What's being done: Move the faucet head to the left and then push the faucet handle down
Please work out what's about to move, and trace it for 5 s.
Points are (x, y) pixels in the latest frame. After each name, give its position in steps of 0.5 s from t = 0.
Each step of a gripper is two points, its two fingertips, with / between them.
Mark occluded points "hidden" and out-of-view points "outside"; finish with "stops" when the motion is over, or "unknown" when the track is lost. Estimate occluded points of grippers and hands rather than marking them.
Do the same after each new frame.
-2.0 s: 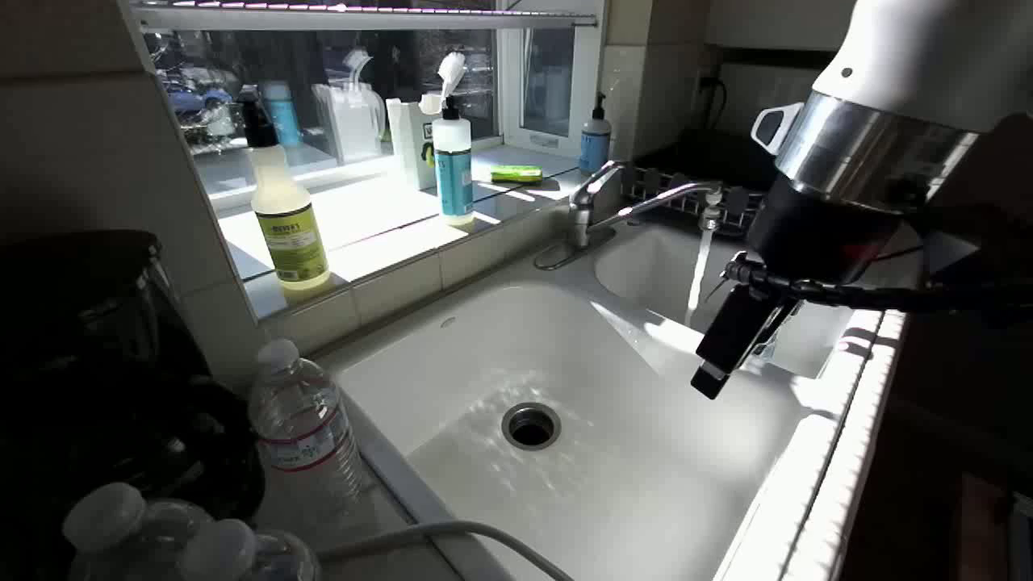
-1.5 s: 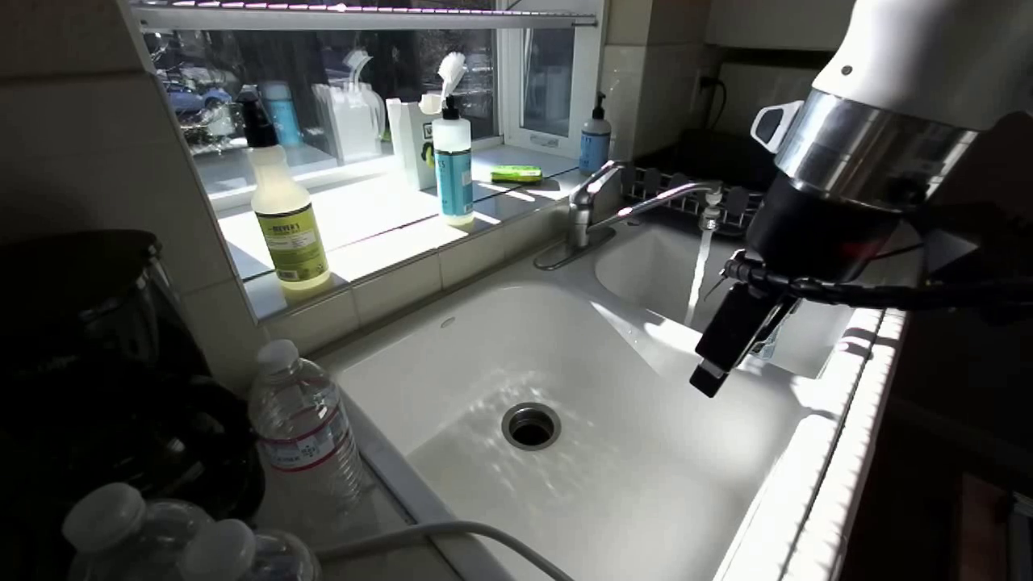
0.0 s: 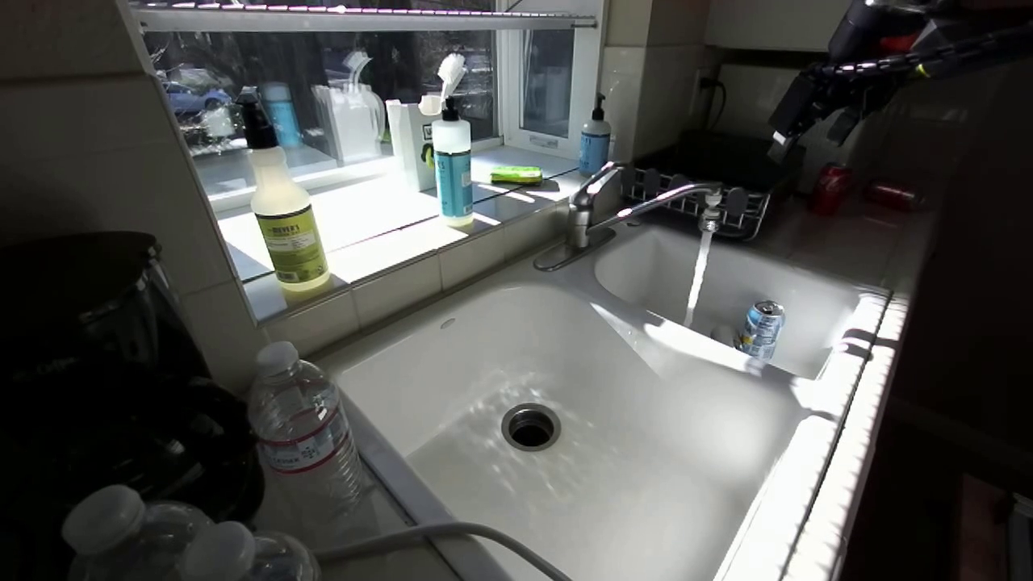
gripper: (829, 142)/(777, 158) (830, 143)/(778, 159) (825, 152)/(777, 163) (776, 165)/(740, 172) (731, 173)/(703, 180) (701, 184)/(676, 191) (698, 196)/(673, 204) (701, 196)/(674, 204) (699, 199)/(668, 206) (690, 213)/(656, 220) (680, 222)/(644, 232)

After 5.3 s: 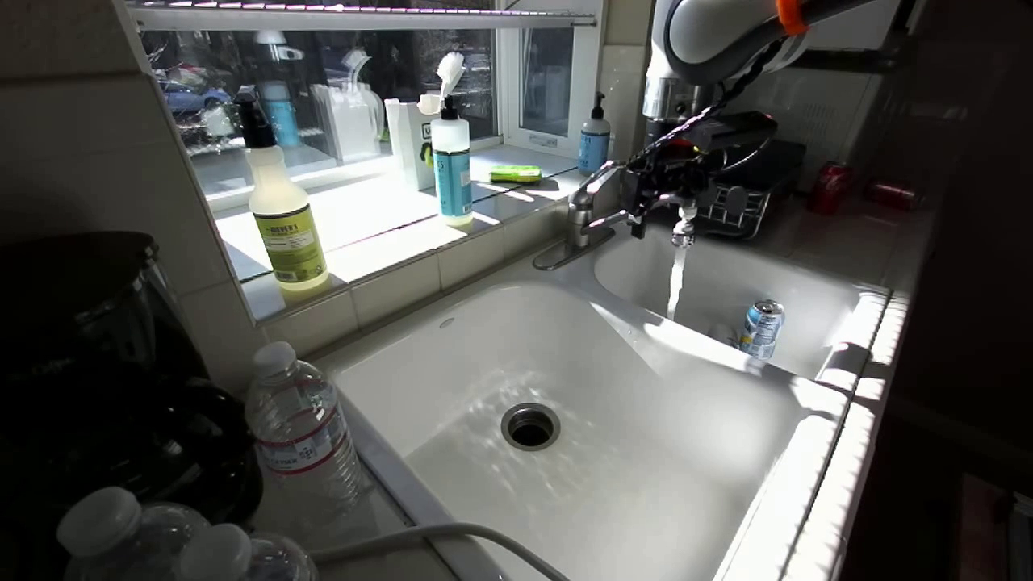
chrome faucet spout: (642, 215) (635, 218) (625, 222) (615, 225) (606, 227) stops
gripper: (677, 224)/(639, 237) (668, 227)/(627, 242) (655, 232)/(611, 247) (638, 236)/(593, 252) (626, 236)/(578, 251) (616, 236)/(566, 249) (614, 235)/(564, 248) (623, 205)/(570, 217) (659, 163)/(604, 172) (674, 125)/(626, 129) (684, 113)/(643, 115)

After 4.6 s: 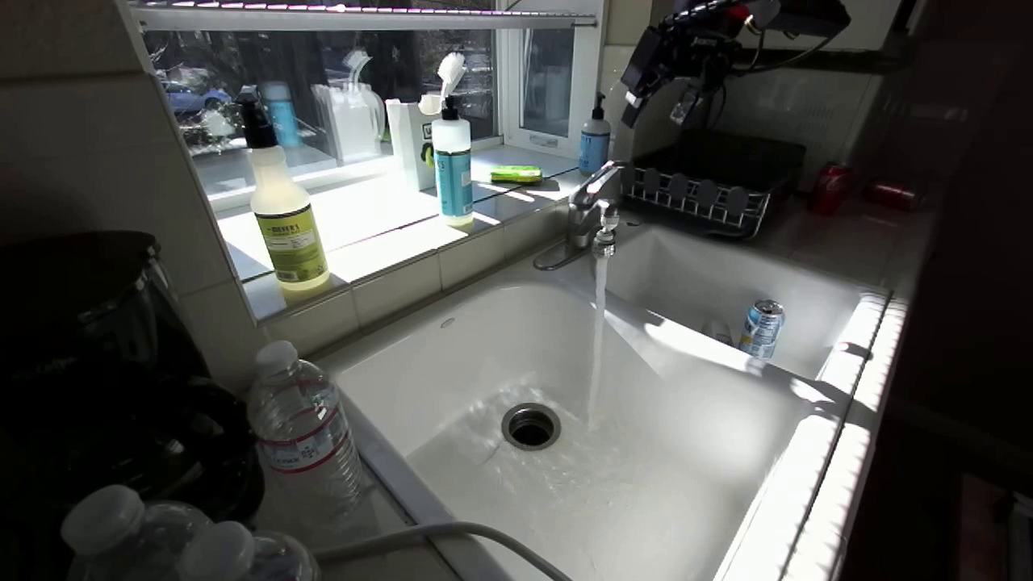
gripper: (675, 120)/(630, 123) (684, 114)/(643, 115) (653, 139)/(625, 141) (616, 138)/(611, 139) (610, 152)/(609, 152) (612, 164)/(612, 164) (613, 166)/(613, 166) (613, 172)/(613, 172) (618, 191)/(618, 191) stops

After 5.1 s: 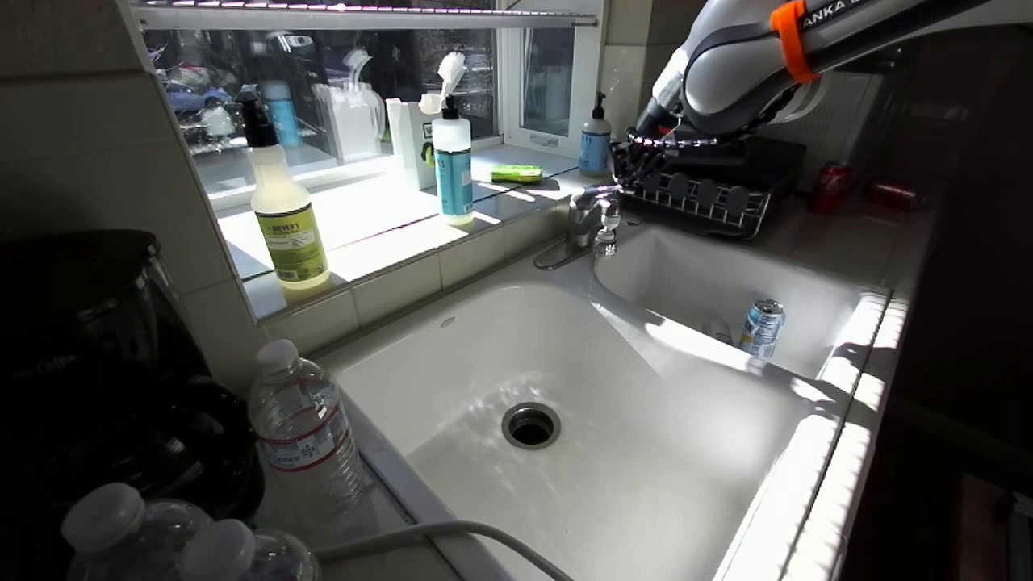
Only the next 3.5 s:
gripper: (619, 191)/(612, 191) (617, 189)/(615, 189) (614, 173)/(613, 173) (624, 160)/(624, 160) (697, 151)/(675, 151) (788, 146)/(743, 146) (803, 174)/(767, 179) (802, 180)/(768, 186)

